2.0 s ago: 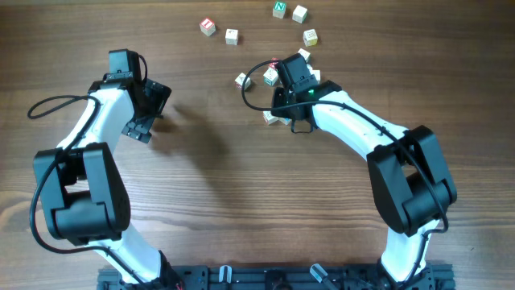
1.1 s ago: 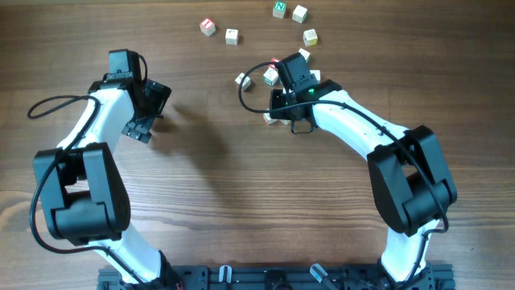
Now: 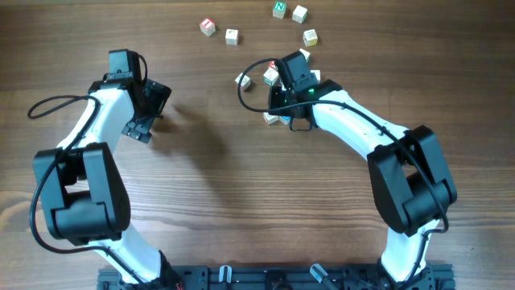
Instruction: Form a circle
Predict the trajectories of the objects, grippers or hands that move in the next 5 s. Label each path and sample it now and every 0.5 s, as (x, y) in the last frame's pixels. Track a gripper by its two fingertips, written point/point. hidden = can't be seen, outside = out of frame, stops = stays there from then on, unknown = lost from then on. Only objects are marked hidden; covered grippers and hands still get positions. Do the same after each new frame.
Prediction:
robot's right gripper: (278, 102)/(278, 102) (281, 108)/(281, 108) (281, 109)/(281, 109) (280, 110)/(280, 110) (280, 111)/(281, 111) (282, 110)/(282, 110) (295, 62)/(319, 66) (301, 93)/(316, 99) (320, 98)/(328, 100) (285, 132)/(295, 133) (270, 146)/(279, 146)

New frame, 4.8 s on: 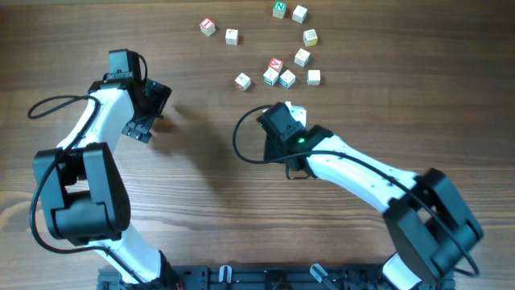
robot's right gripper: (275, 147)/(284, 148) (272, 142)/(282, 143) (270, 136)/(287, 137) (256, 97)/(265, 98) (252, 102)/(255, 102) (268, 95)/(270, 95) (279, 93)/(280, 93) (277, 102)/(277, 102) stops

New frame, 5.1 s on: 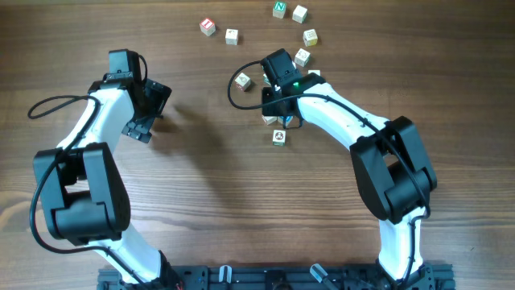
robot's right gripper: (275, 104)/(275, 104) (275, 104)/(275, 104) (271, 103)/(271, 103) (274, 104)/(274, 104) (274, 107)/(275, 107) (275, 100)/(275, 100) (253, 101)/(253, 101) (261, 107)/(261, 106) (263, 107)/(263, 107) (259, 99)/(259, 99) (259, 105)/(259, 105)

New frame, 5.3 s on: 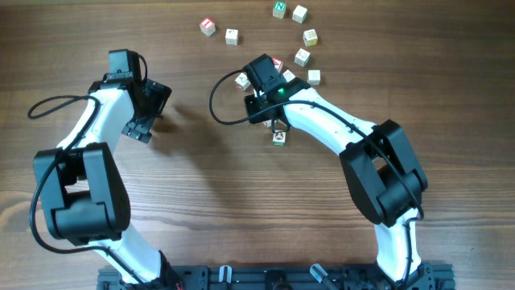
robot's right gripper: (259, 108)/(259, 108) (260, 111)/(260, 111) (266, 98)/(267, 98) (281, 97)/(282, 97) (283, 103)/(284, 103) (284, 105)/(285, 105) (285, 105)/(285, 105) (285, 106)/(285, 106) (286, 104)/(287, 104) (287, 86)/(288, 86) (284, 101)/(285, 101)

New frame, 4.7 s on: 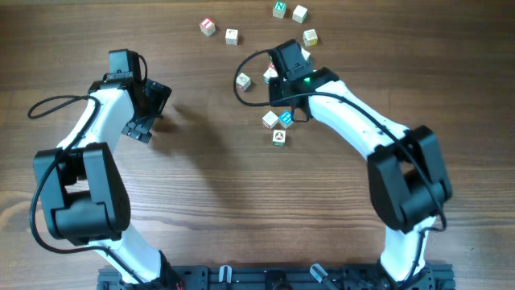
robot's right gripper: (284, 91)/(284, 91) (284, 103)/(285, 103) (285, 106)/(286, 106) (286, 108)/(286, 108) (286, 108)/(287, 108) (282, 108)/(282, 108) (282, 110)/(283, 110) (283, 110)/(283, 110) (282, 111)/(282, 111) (296, 107)/(296, 107) (295, 109)/(295, 109)

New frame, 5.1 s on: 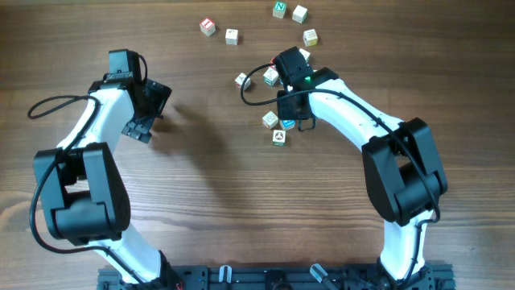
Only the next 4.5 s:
robot's right gripper: (294, 110)/(294, 110) (292, 111)/(292, 111) (292, 110)/(292, 110) (290, 110)/(290, 110) (299, 114)/(300, 114) (298, 119)/(298, 120) (298, 122)/(298, 122) (285, 100)/(285, 100) (273, 120)/(273, 120) (277, 121)/(277, 121)

